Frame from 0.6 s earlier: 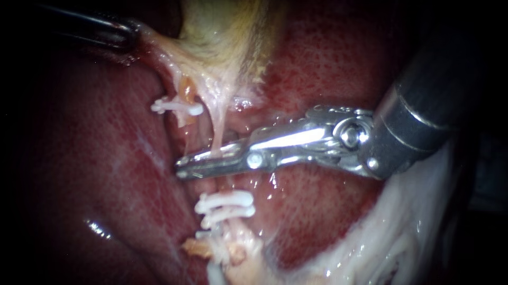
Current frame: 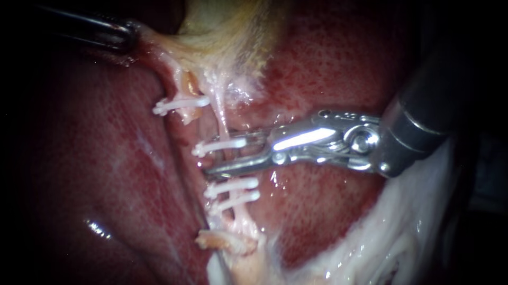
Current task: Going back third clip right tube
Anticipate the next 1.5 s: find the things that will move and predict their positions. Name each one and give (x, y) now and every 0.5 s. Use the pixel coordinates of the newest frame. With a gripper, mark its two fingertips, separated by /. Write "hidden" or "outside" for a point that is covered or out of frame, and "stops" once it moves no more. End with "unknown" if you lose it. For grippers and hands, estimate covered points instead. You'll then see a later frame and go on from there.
white surgical clip: (219, 146) (220, 146) (231, 147) (245, 148)
gallbladder with tubes: (221, 54) (222, 54) (229, 58) (238, 63)
left gripper: (136, 34)/(131, 57) (139, 36)/(133, 60) (158, 49)/(150, 71) (181, 65)/(172, 85)
right gripper: (198, 147)/(204, 173) (268, 136)/(270, 180) (304, 133)/(304, 185) (314, 135)/(315, 187)

